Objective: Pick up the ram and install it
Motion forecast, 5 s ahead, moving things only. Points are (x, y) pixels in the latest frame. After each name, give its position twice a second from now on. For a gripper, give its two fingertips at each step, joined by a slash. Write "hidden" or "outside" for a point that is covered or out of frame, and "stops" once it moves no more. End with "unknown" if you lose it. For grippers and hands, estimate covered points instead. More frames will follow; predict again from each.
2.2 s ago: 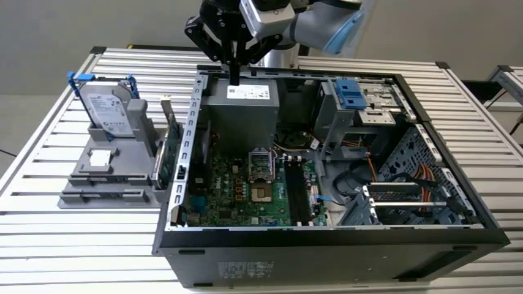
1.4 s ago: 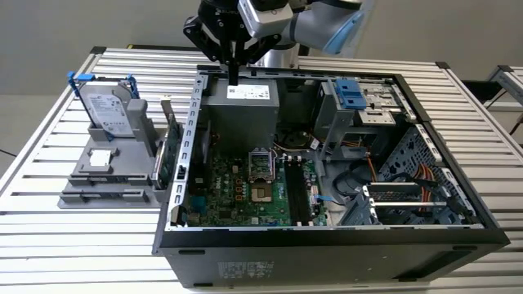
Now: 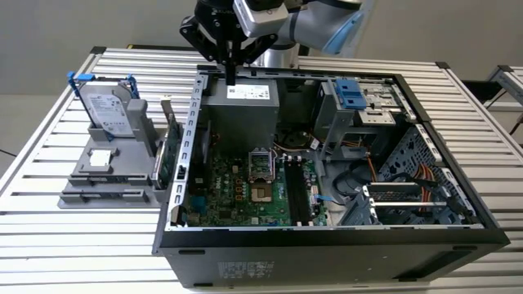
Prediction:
gripper: (231, 81)/(231, 81) (229, 81)/(229, 81) (226, 81)/(226, 81) (224, 81)/(224, 81) (222, 81)/(222, 81) (220, 81)/(220, 81) (217, 81)/(217, 81) (215, 81)/(215, 81) (213, 81)/(213, 81) stops

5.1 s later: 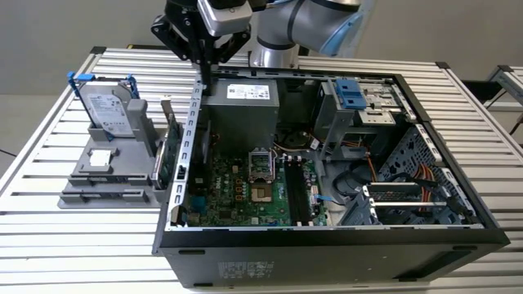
gripper: (209, 81)/(209, 81) (206, 81)/(206, 81) (203, 81)/(203, 81) (201, 80)/(201, 80) (198, 80)/(198, 80) (195, 80)/(195, 80) (190, 80)/(190, 80) (185, 80)/(185, 80) (181, 80)/(181, 80) (177, 80)/(177, 80) (173, 80)/(173, 80)

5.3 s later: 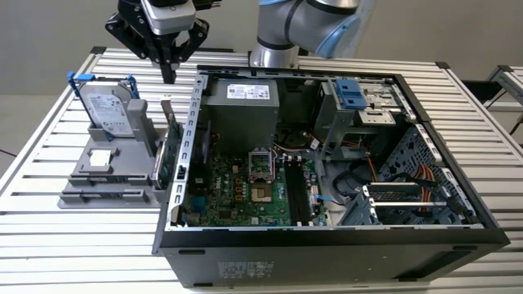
gripper: (171, 80)/(171, 80) (167, 80)/(167, 80) (162, 79)/(162, 79) (158, 79)/(158, 79) (153, 79)/(153, 79) (149, 79)/(149, 79) (144, 79)/(144, 79) (139, 79)/(139, 79) (134, 79)/(134, 79) (129, 78)/(129, 78) (124, 78)/(124, 78)

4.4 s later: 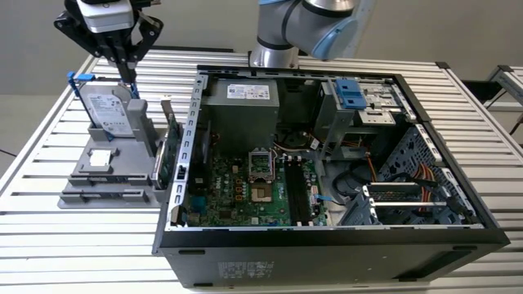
gripper: (130, 79)/(130, 79) (125, 78)/(125, 78) (120, 78)/(120, 78) (116, 78)/(116, 78) (111, 78)/(111, 78) (106, 78)/(106, 78) (100, 78)/(100, 78) (95, 78)/(95, 78) (92, 78)/(92, 78) (89, 78)/(89, 78) (85, 78)/(85, 78)

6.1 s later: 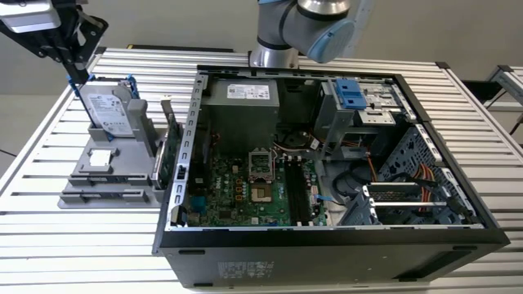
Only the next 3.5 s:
gripper: (82, 79)/(82, 79) (80, 82)/(80, 82) (78, 86)/(78, 86) (77, 87)/(77, 87) (77, 87)/(77, 87) (76, 89)/(76, 89) (74, 92)/(74, 92) (73, 94)/(73, 94)

